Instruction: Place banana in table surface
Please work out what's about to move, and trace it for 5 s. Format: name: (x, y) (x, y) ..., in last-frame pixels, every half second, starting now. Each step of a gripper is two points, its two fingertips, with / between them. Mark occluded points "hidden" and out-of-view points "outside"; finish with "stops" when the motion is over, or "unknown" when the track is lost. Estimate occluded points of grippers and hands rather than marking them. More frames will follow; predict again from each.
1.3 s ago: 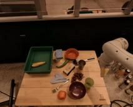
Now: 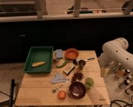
robot's right gripper: (103, 76)/(99, 61) (102, 76)/(98, 61) (95, 75)/(90, 60) (87, 72)/(83, 58) (81, 69)/(77, 55) (77, 67)/(74, 53) (74, 65)/(71, 51) (71, 63)/(67, 50) (68, 62)/(65, 49) (67, 61)/(63, 48) (65, 60)/(60, 48)

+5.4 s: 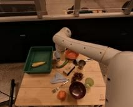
robot's right gripper: (63, 60)/(57, 48) (58, 60)/(51, 49) (53, 61)/(46, 49) (49, 61)/(42, 50) (45, 63)/(38, 51) (45, 64)/(38, 52) (44, 64)/(37, 52) (42, 64)/(35, 53) (41, 64)/(34, 53) (40, 64)/(33, 54) (41, 65)/(34, 55)

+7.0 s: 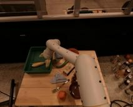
robot's right gripper: (46, 67)/(40, 58) (45, 65)/(42, 60) (43, 61)/(43, 61) (45, 63)/(41, 57) (46, 66)/(39, 57) (45, 66)/(38, 57) (45, 66)/(38, 57) (44, 67)/(37, 58) (43, 67)/(37, 60) (41, 66)/(39, 63) (40, 64)/(40, 63)

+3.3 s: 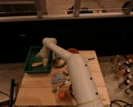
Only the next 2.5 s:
robot's right gripper: (44, 66)/(37, 58) (43, 67)/(36, 59) (42, 66)/(38, 62) (40, 64)/(40, 64) (41, 63)/(40, 63) (40, 62)/(40, 61)

